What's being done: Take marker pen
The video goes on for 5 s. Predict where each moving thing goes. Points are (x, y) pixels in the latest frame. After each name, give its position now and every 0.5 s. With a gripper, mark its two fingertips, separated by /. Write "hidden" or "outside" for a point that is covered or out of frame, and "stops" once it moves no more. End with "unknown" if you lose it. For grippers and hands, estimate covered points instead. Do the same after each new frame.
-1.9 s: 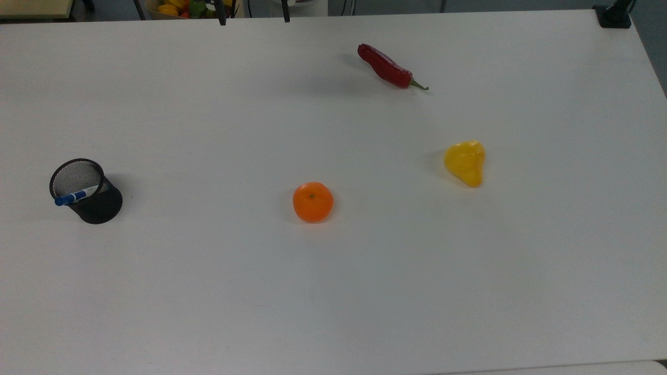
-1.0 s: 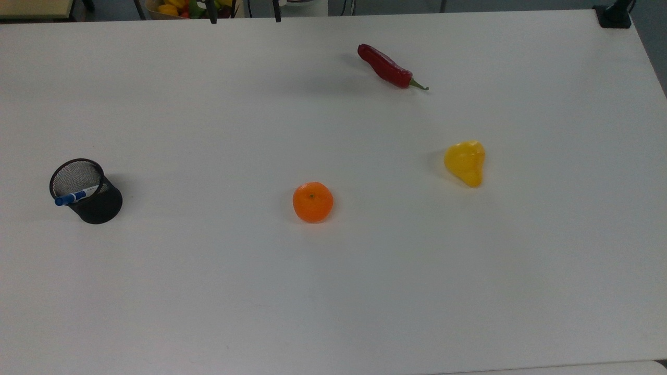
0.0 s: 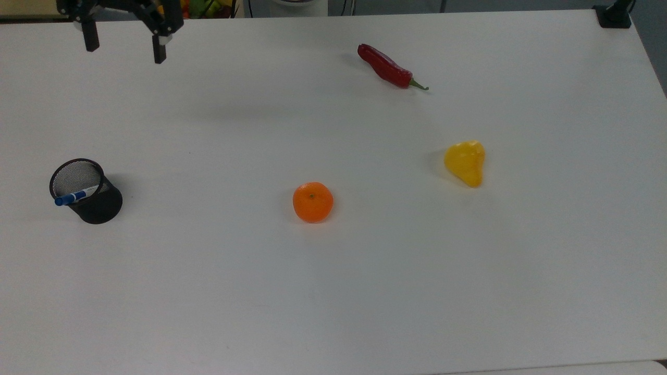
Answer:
blue and white marker pen: (84, 193) (84, 193) (84, 193) (84, 193) (84, 193) (84, 193) (83, 193) (72, 190) (27, 157) (29, 104) (102, 55)
gripper: (96, 49)/(157, 61) (51, 93)/(110, 110) (27, 137)/(81, 159) (32, 169)/(78, 190) (45, 189)/(79, 205) (46, 194)/(74, 207) (56, 205)/(65, 209) (44, 204)/(52, 208) outside outside (78, 68)/(89, 71)

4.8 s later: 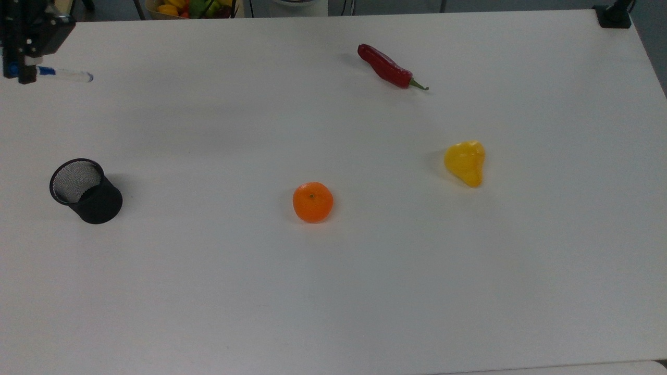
blue and white marker pen: (51, 72) (158, 37) (225, 43) (267, 71) (279, 111) (286, 125) (290, 134) (293, 140) stops
gripper: (9, 78)/(20, 82) (139, 53)/(149, 56) (218, 64)/(227, 65) (267, 104)/(276, 105) (276, 146)/(284, 147) (281, 158)/(289, 158) (279, 158)/(295, 158) (260, 153)/(306, 154) (228, 99)/(280, 103) (196, 36)/(251, 42) (192, 27)/(249, 33)

